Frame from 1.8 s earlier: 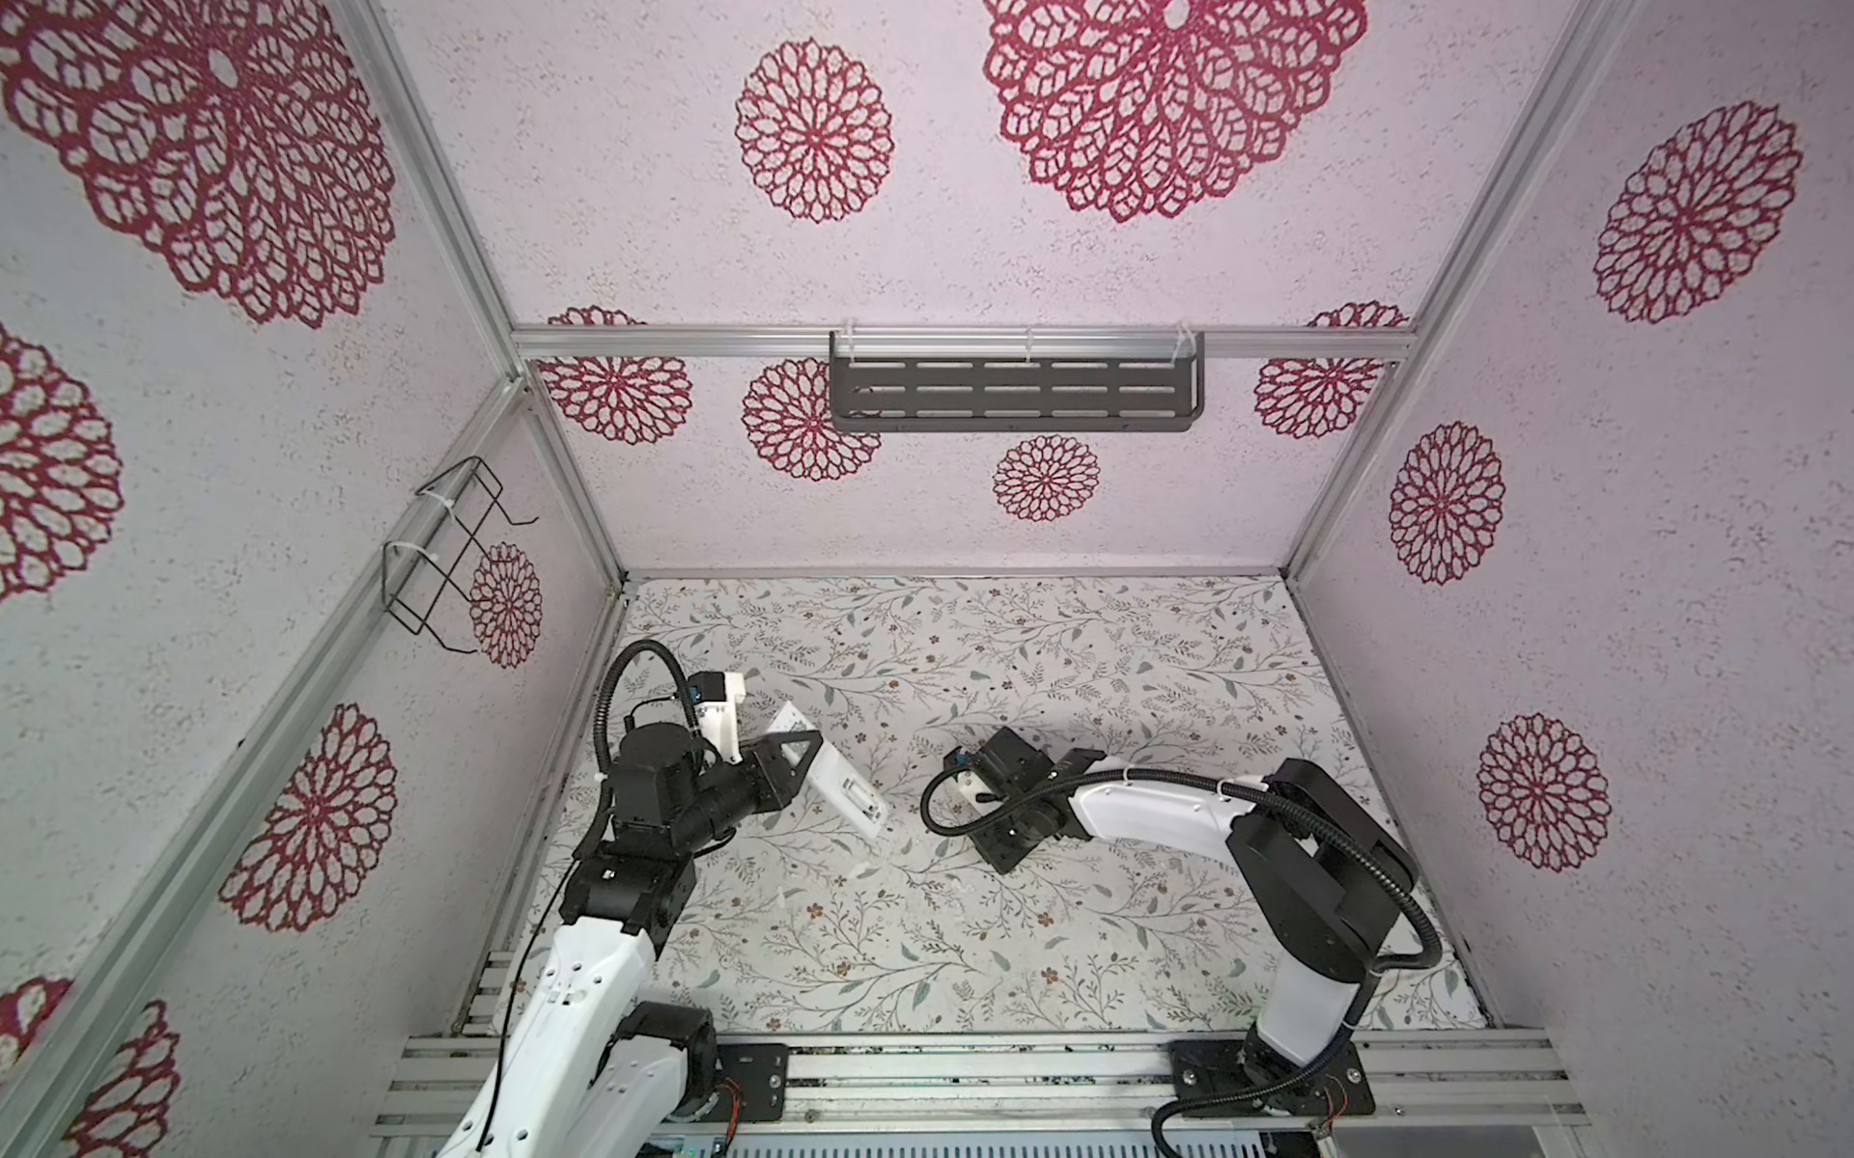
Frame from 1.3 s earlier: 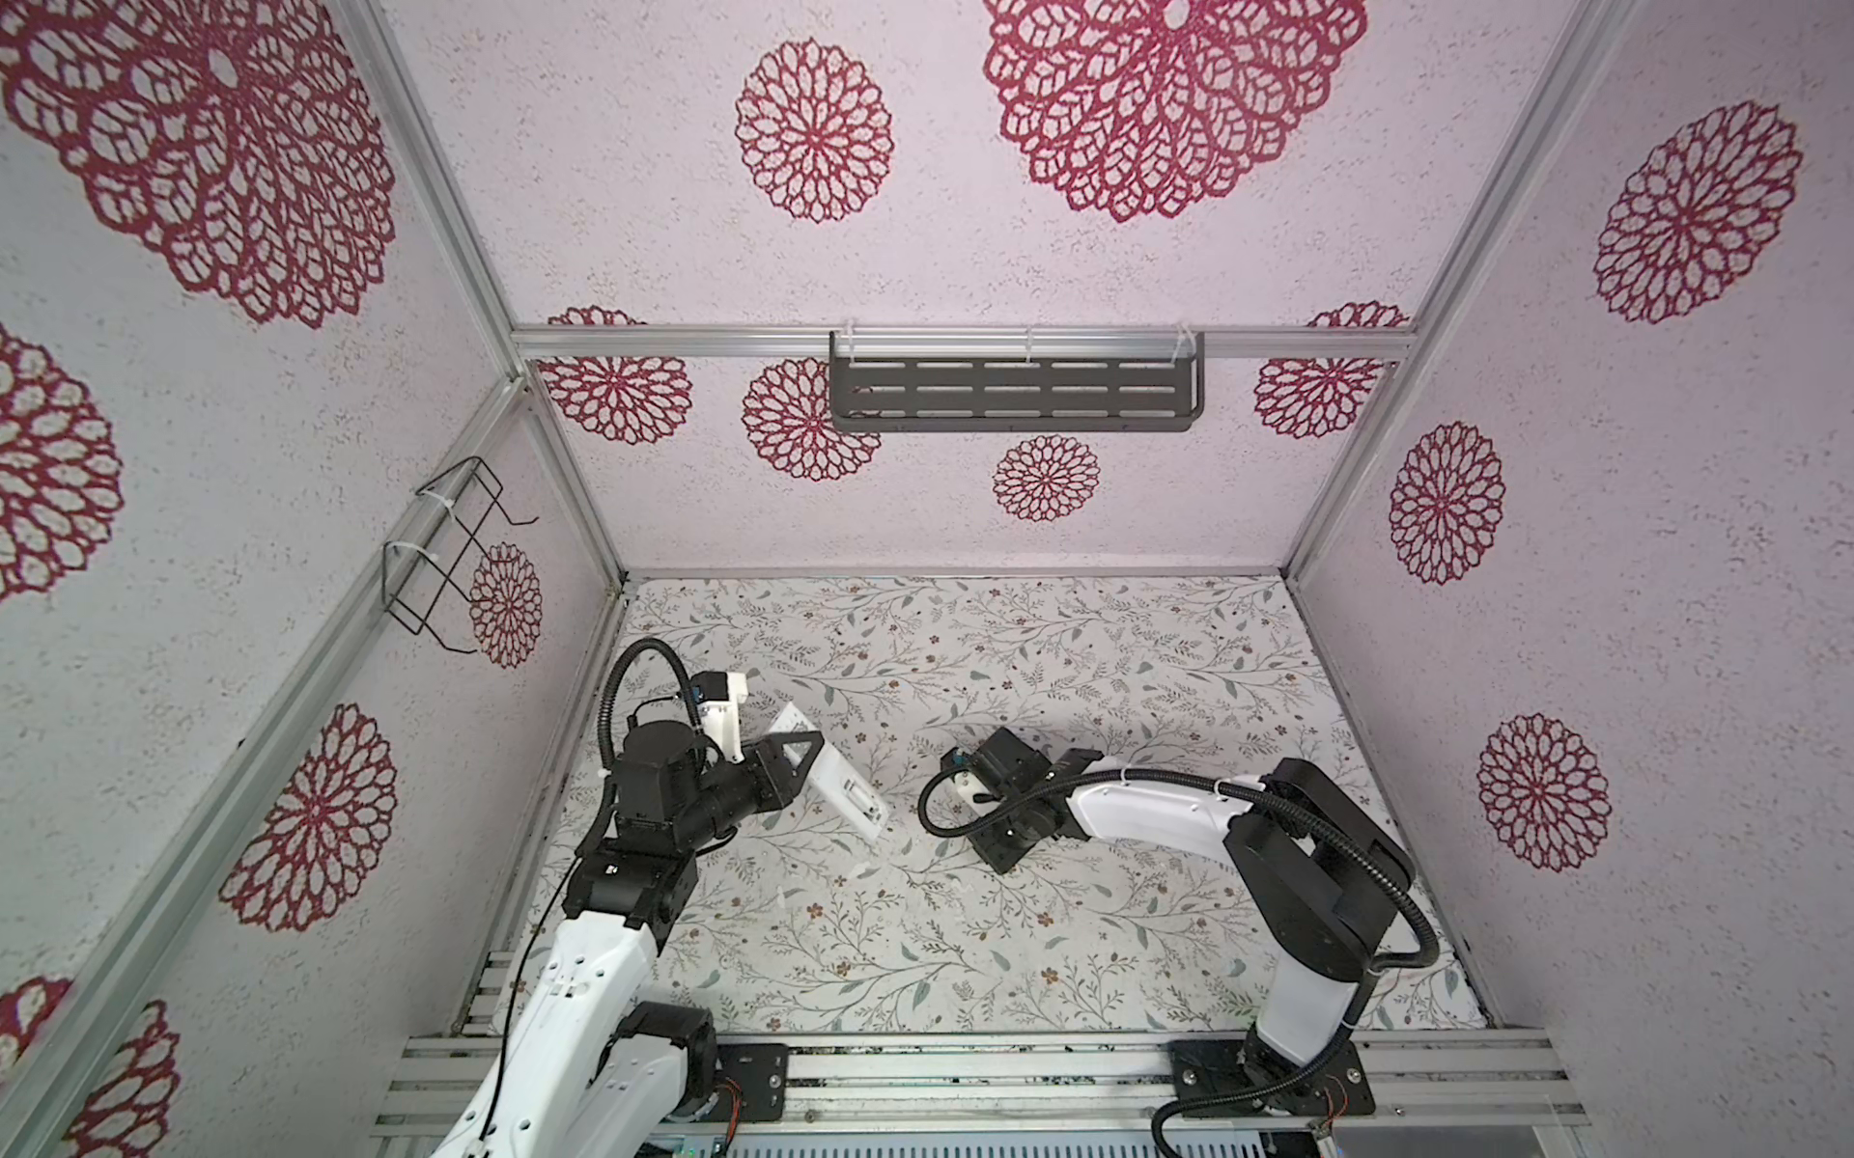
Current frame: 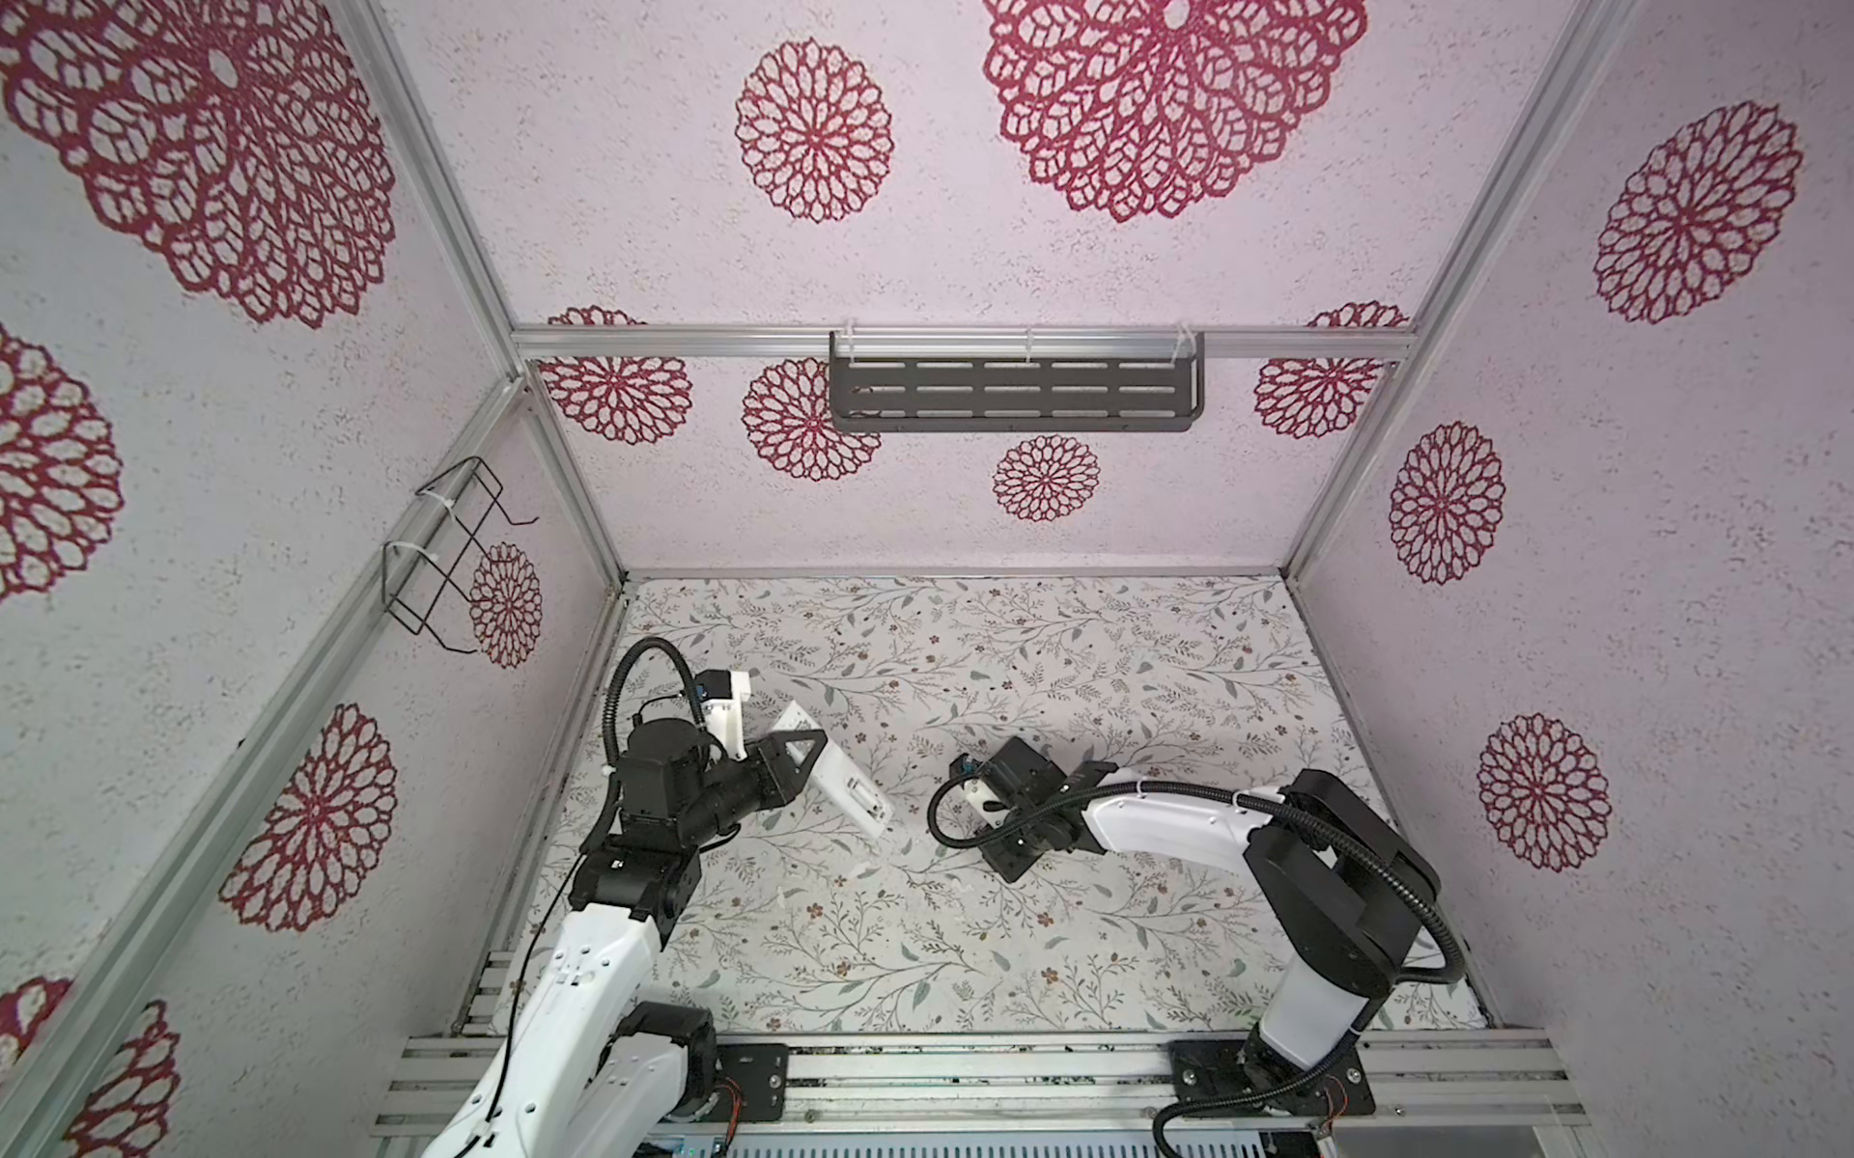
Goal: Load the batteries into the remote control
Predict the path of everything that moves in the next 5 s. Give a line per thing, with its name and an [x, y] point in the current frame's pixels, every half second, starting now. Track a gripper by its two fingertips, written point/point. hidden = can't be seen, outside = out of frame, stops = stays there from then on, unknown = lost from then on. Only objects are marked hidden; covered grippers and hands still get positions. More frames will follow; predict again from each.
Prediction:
robot's right gripper: [990, 854]/[996, 848] [971, 830]/[977, 824] [922, 824]/[927, 817] [906, 822]/[911, 815] [908, 821]/[912, 814] [905, 813]/[910, 807] [902, 810]/[906, 803] [895, 804]/[900, 798] [892, 800]/[896, 794] [885, 793]/[890, 787] [882, 776]/[886, 770]

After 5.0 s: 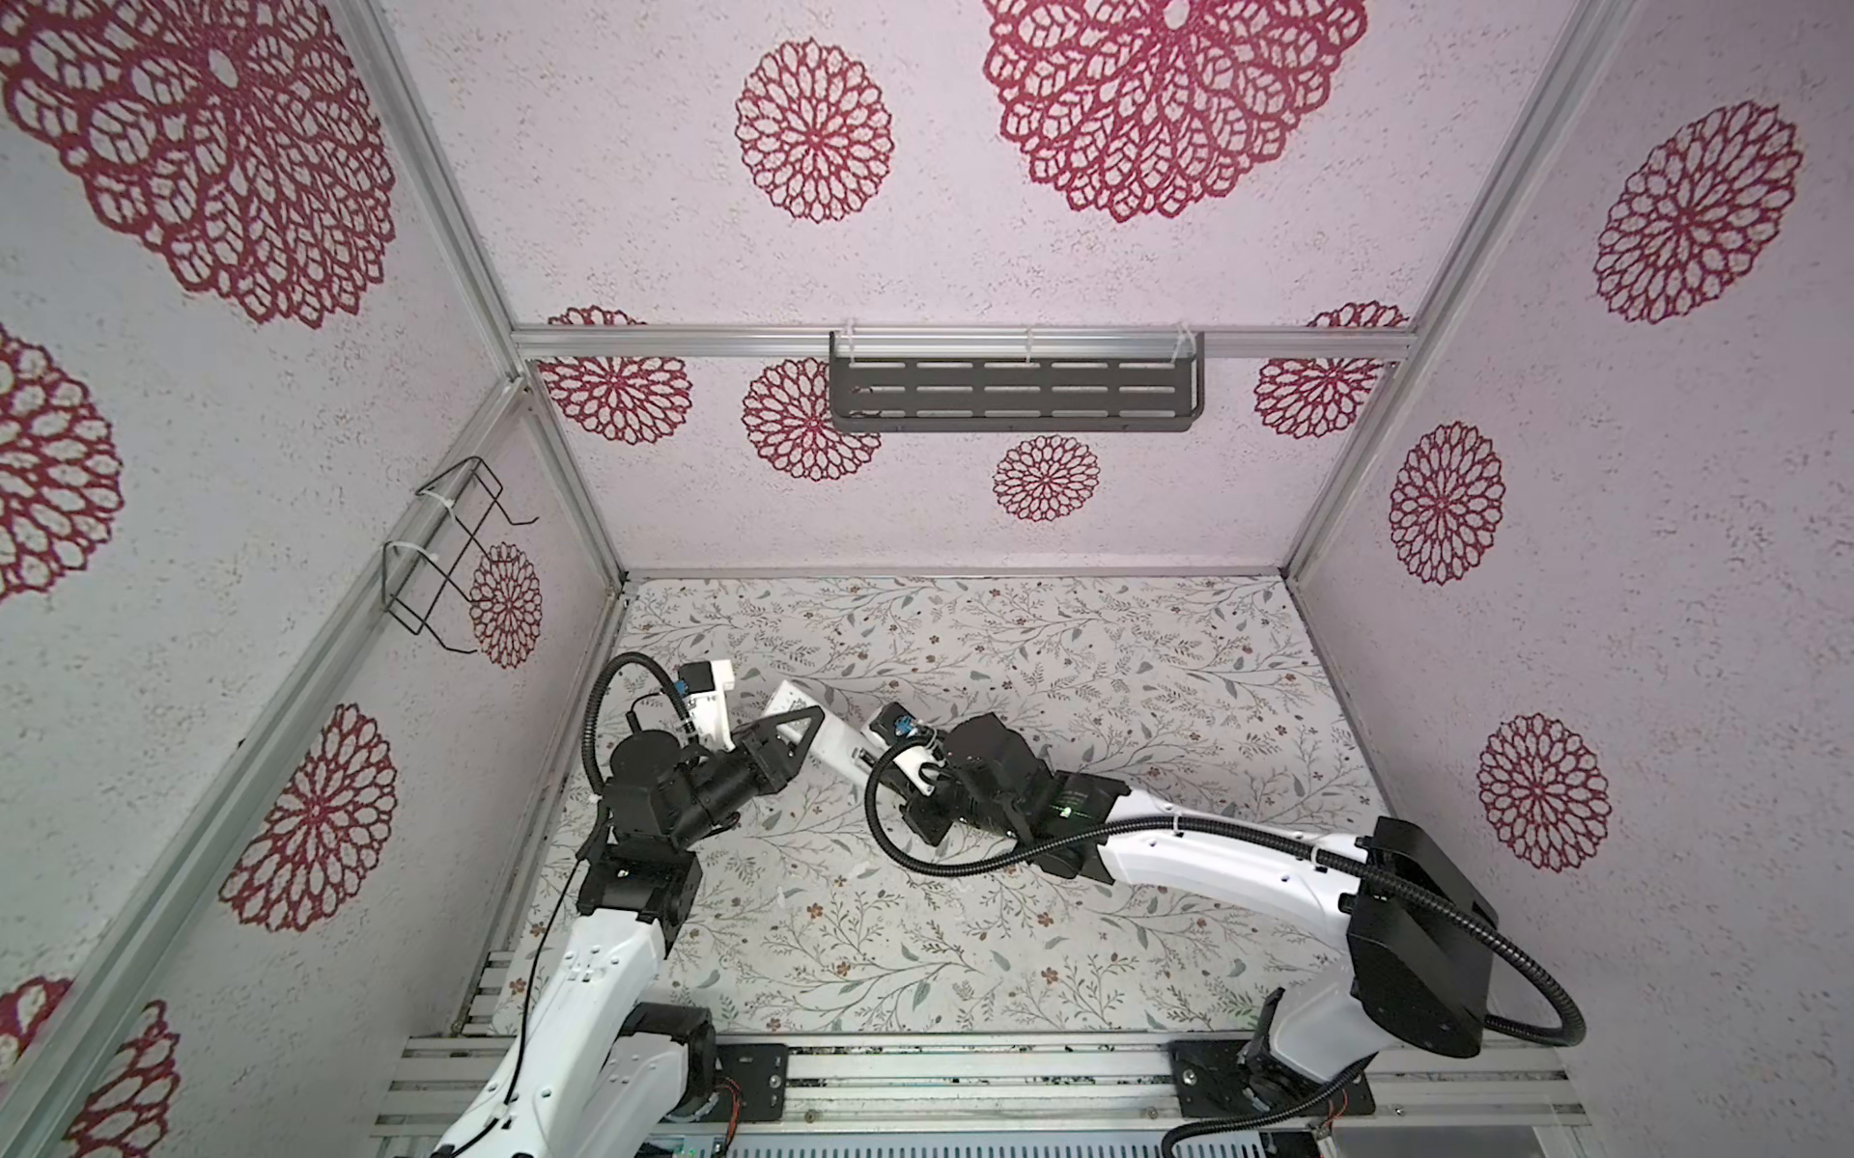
robot's right gripper: [882, 774]/[886, 768] [879, 763]/[883, 757] [877, 761]/[884, 751] [877, 774]/[886, 760] [881, 785]/[891, 769] [891, 790]/[902, 771] [892, 807]/[904, 783] [898, 825]/[912, 790] [922, 782]/[944, 740] [904, 788]/[921, 755] [902, 785]/[911, 765]

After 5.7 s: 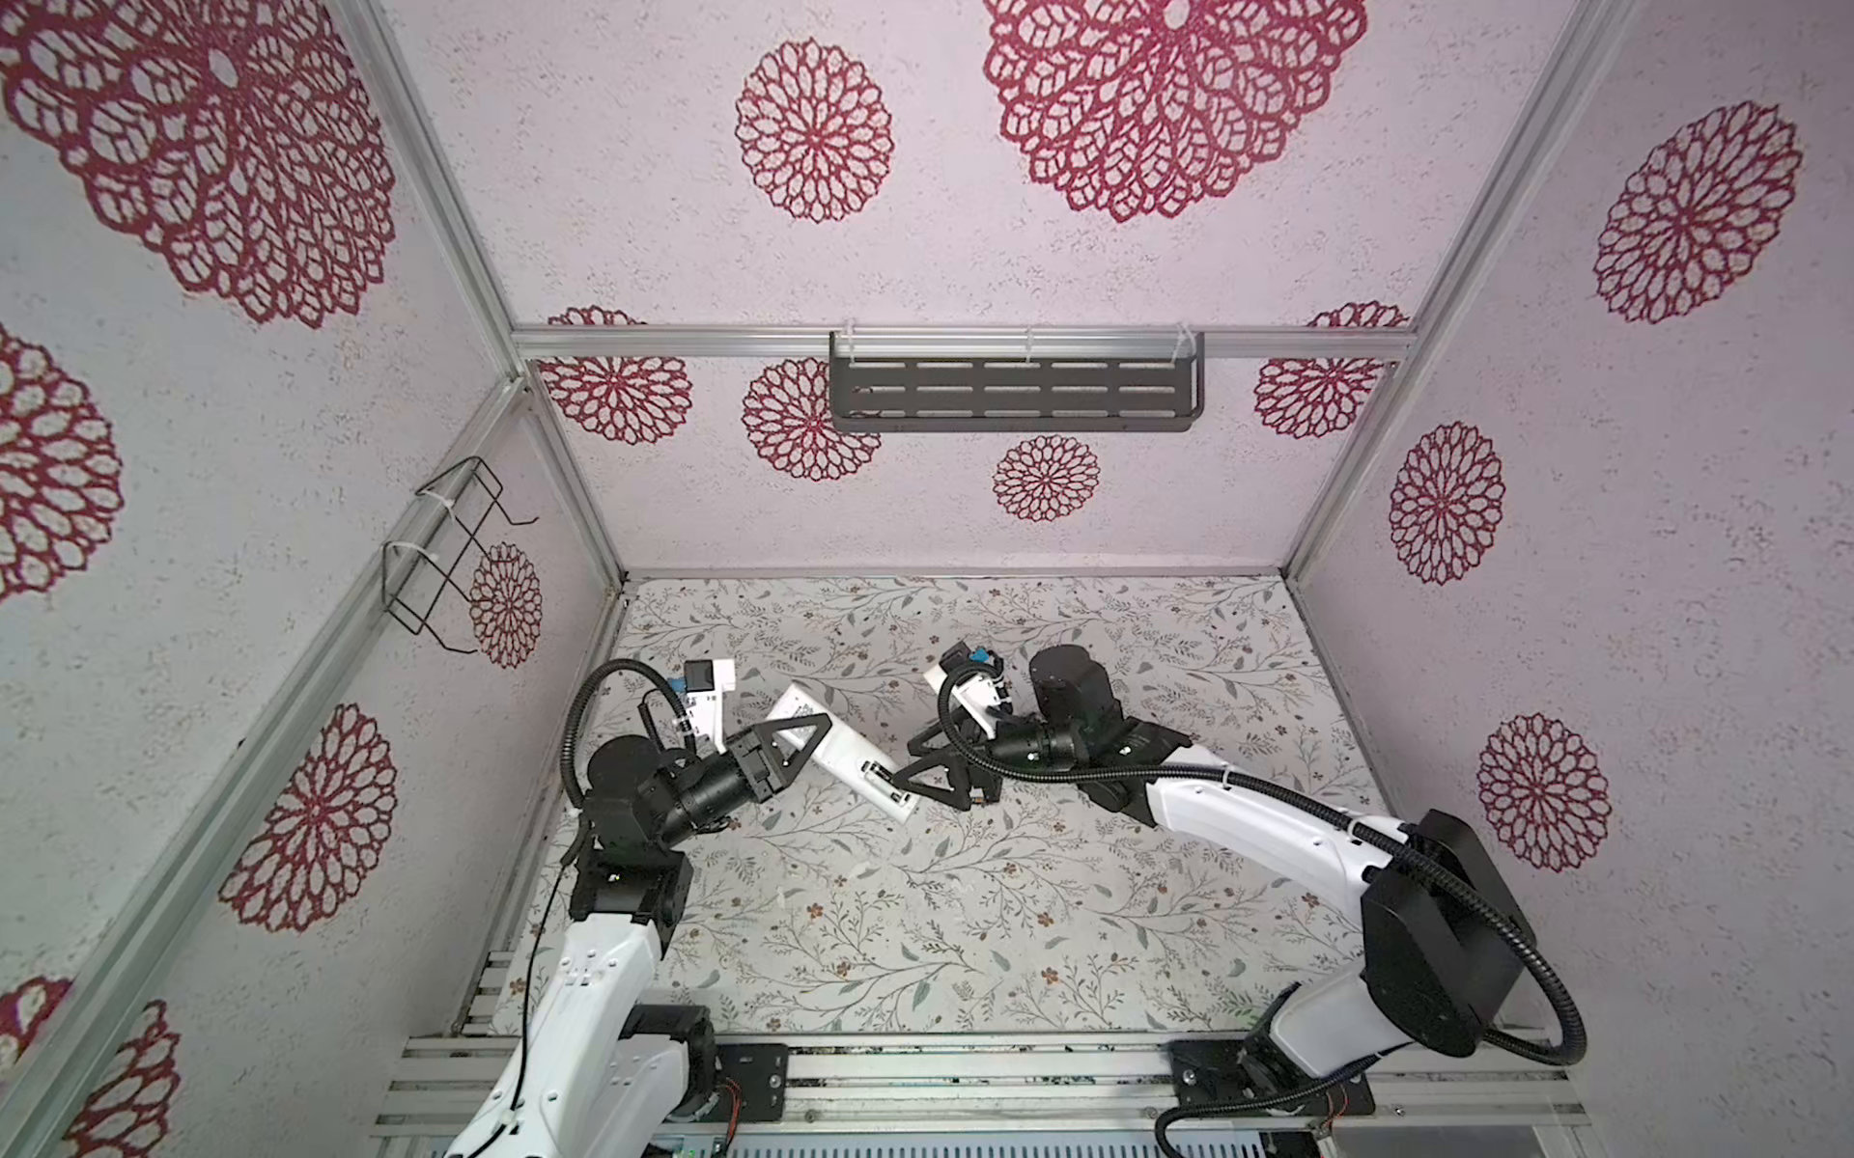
robot's right gripper: [895, 780]/[909, 749] [891, 779]/[898, 757] [890, 777]/[894, 765] [891, 781]/[899, 759] [927, 762]/[956, 736] [958, 790]/[997, 773] [966, 806]/[1009, 805] [965, 803]/[1008, 806] [963, 807]/[1002, 810] [949, 791]/[987, 794] [946, 796]/[976, 794]

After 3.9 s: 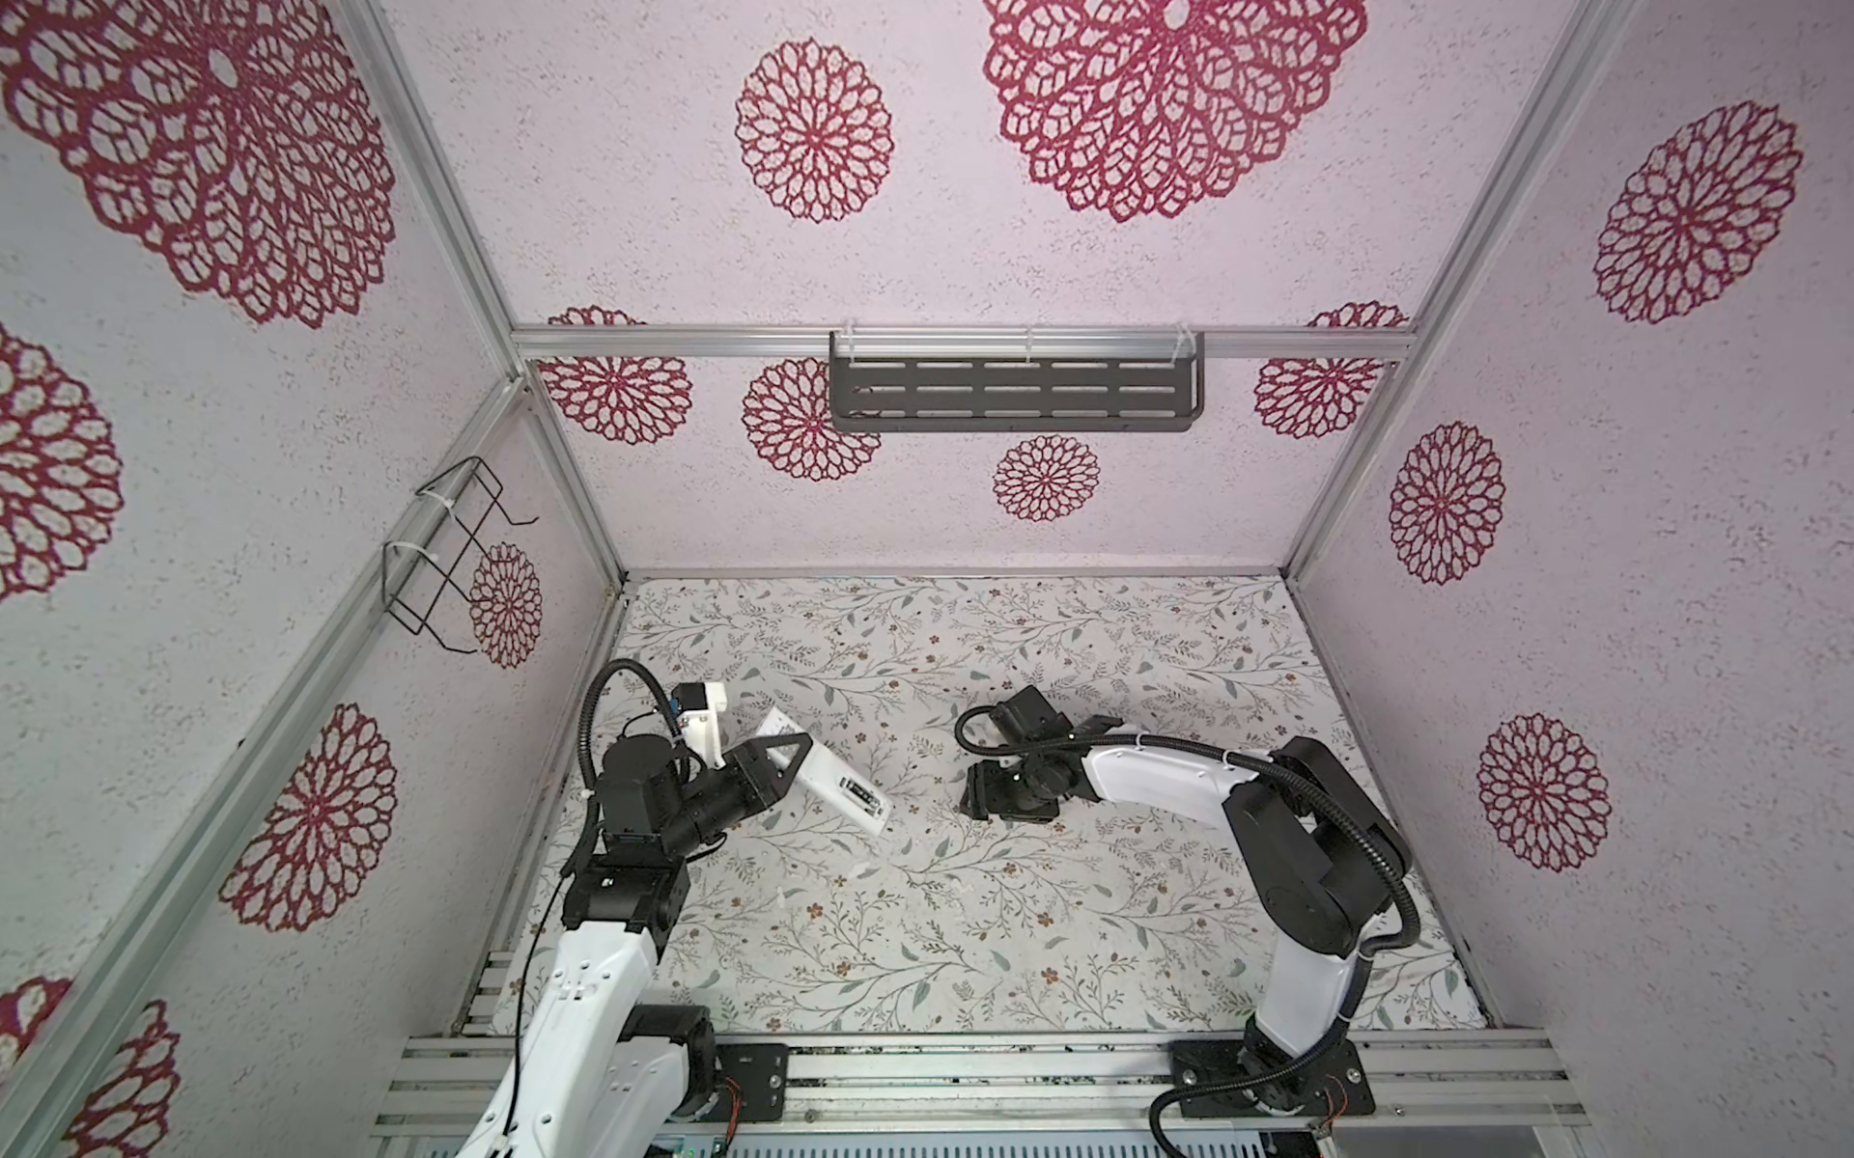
robot's right gripper: [964, 807]/[1003, 810] [951, 794]/[990, 798] [946, 792]/[977, 791] [953, 808]/[976, 804] [962, 809]/[975, 806] [981, 813]/[994, 809] [990, 819]/[1010, 811] [966, 812]/[988, 801] [962, 801]/[975, 794] stops

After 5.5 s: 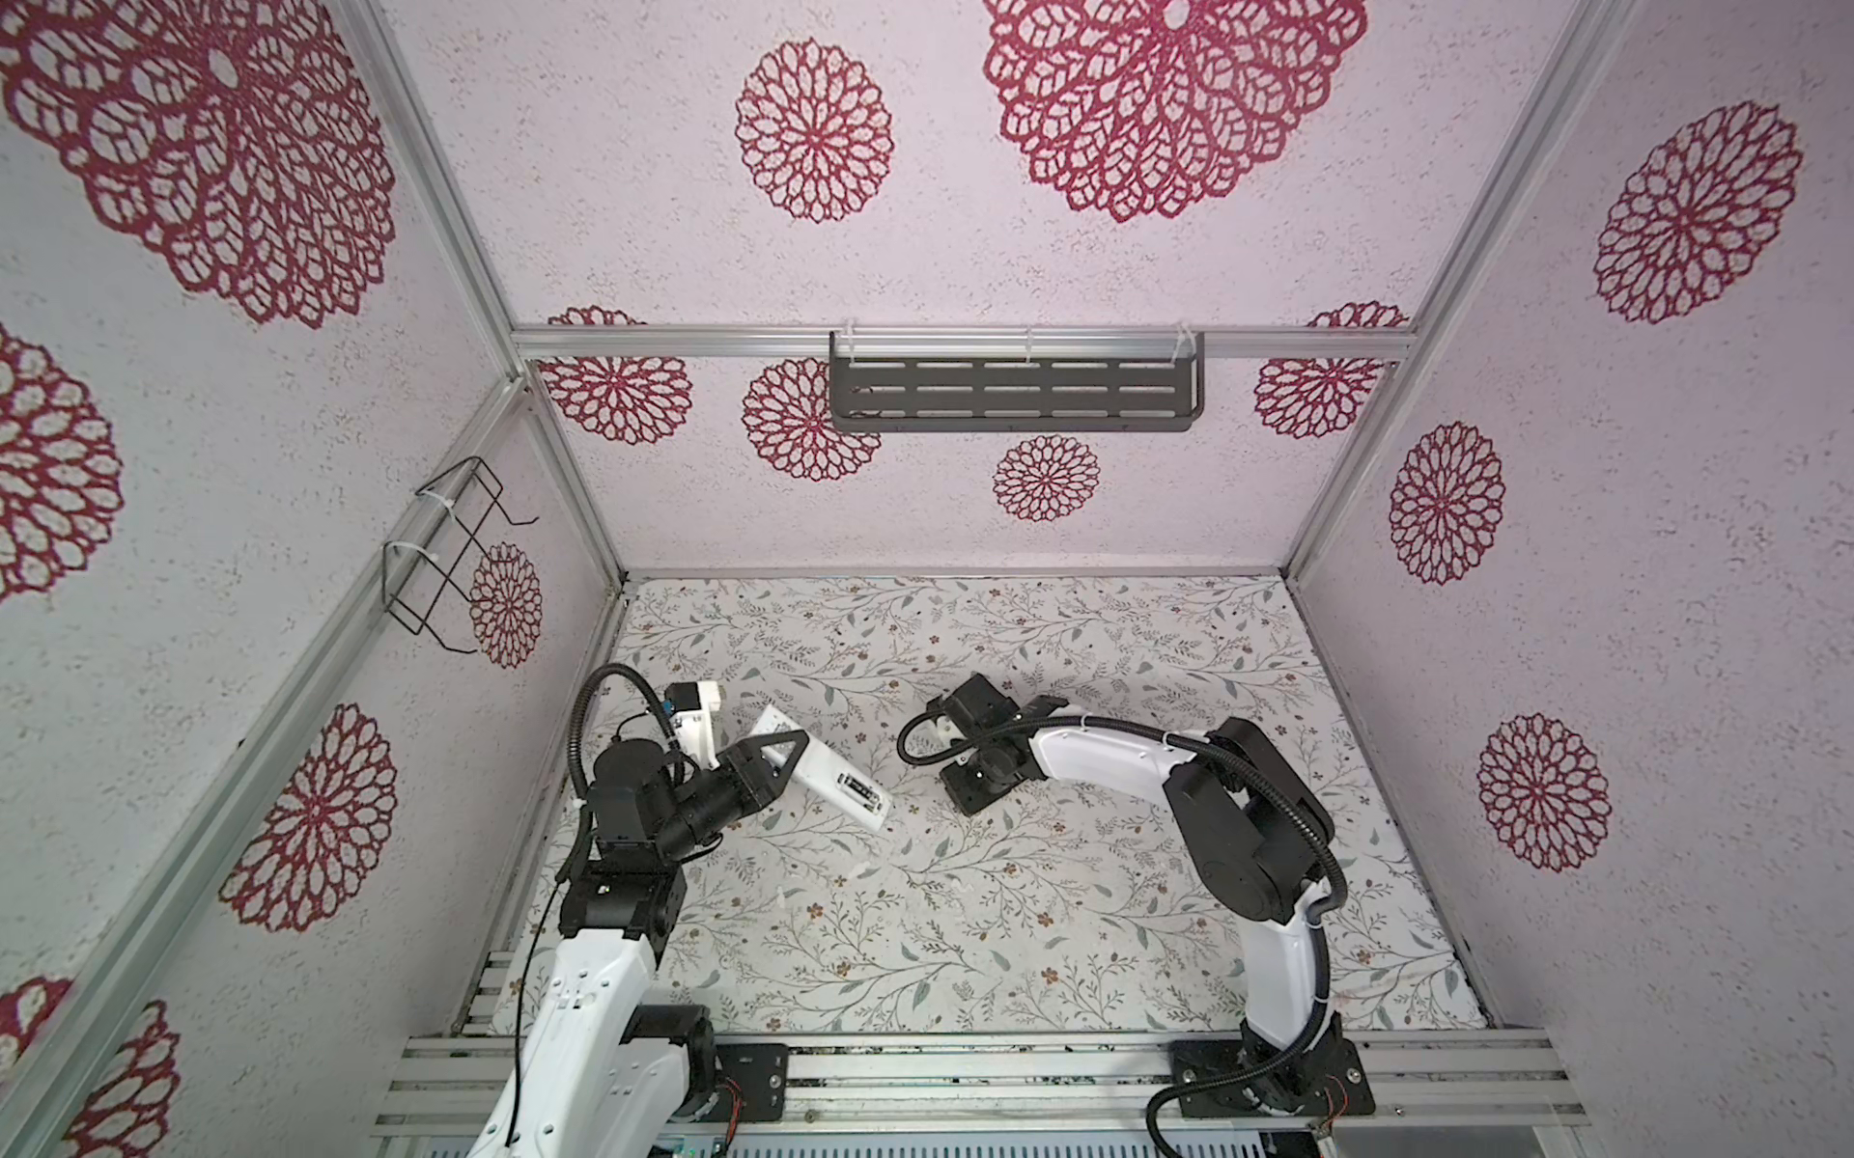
robot's right gripper: [958, 797]/[964, 793] [938, 768]/[944, 764] [888, 770]/[893, 763] [868, 789]/[871, 781] [865, 789]/[869, 781] [868, 795]/[871, 786] [866, 802]/[870, 791] [865, 806]/[869, 792] [863, 806]/[870, 787] [860, 795]/[868, 775] [858, 788]/[869, 762]

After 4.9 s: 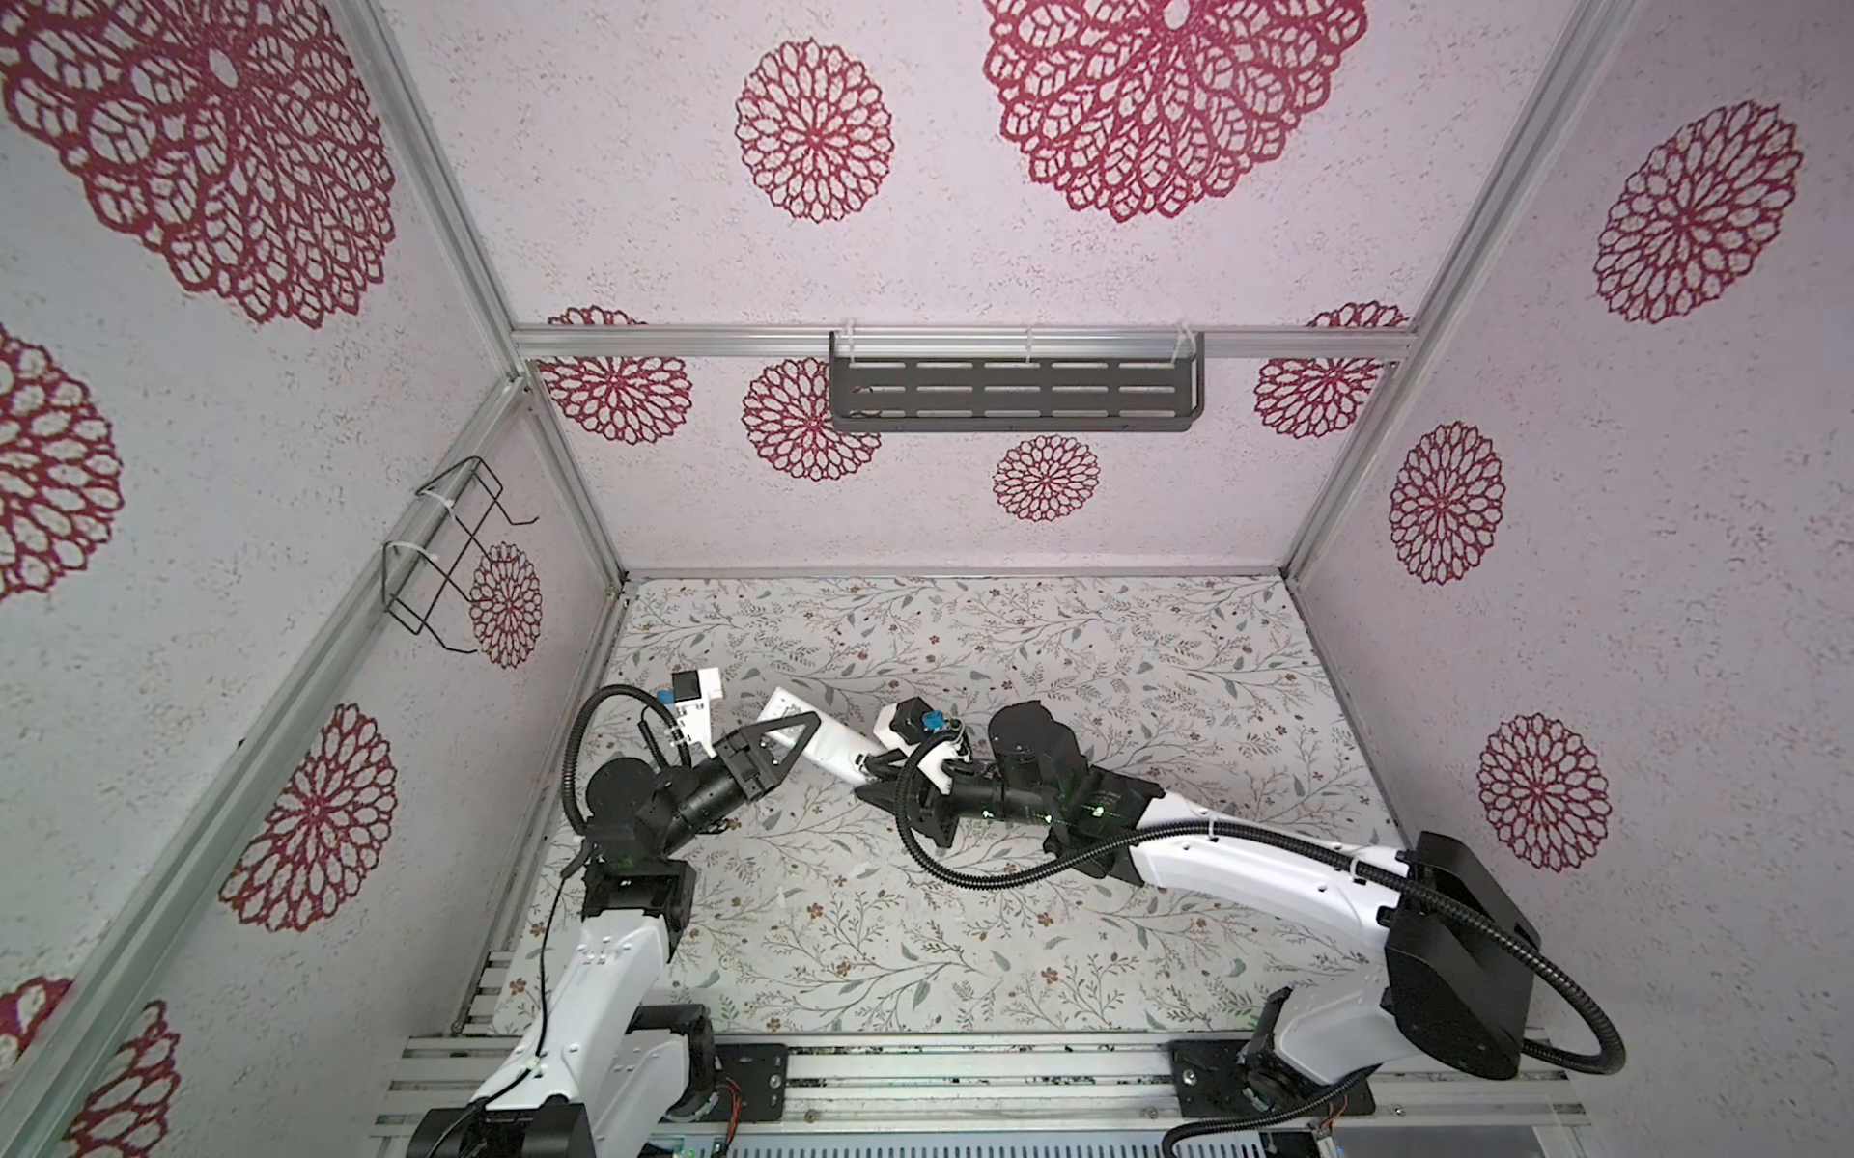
white remote control: [831, 744] [837, 750] [843, 756] [847, 772] [863, 811] [863, 816] [860, 819] [852, 826] stops
black battery: [869, 770] [875, 776] [884, 785] [885, 801] [889, 840] [884, 840] [875, 845] [866, 853] stops
black battery: [872, 764] [878, 770] [886, 779] [888, 795] [895, 834] [889, 837] [878, 842] [869, 850] stops
robot's left gripper: [815, 723]/[818, 720] [817, 725]/[819, 722] [819, 726]/[820, 723] [819, 737]/[822, 733] [843, 781]/[851, 774] [847, 781]/[857, 775] [851, 783]/[863, 777] [840, 795]/[852, 789] stops
robot's right gripper: [858, 790]/[869, 765] [865, 759]/[880, 732] [883, 740]/[901, 712] [913, 784]/[938, 752] [941, 798]/[970, 780] [940, 830]/[967, 813] [921, 824]/[947, 807] [920, 819]/[945, 803] [963, 824]/[992, 809] [988, 822]/[1015, 810] [1008, 838]/[1032, 828]

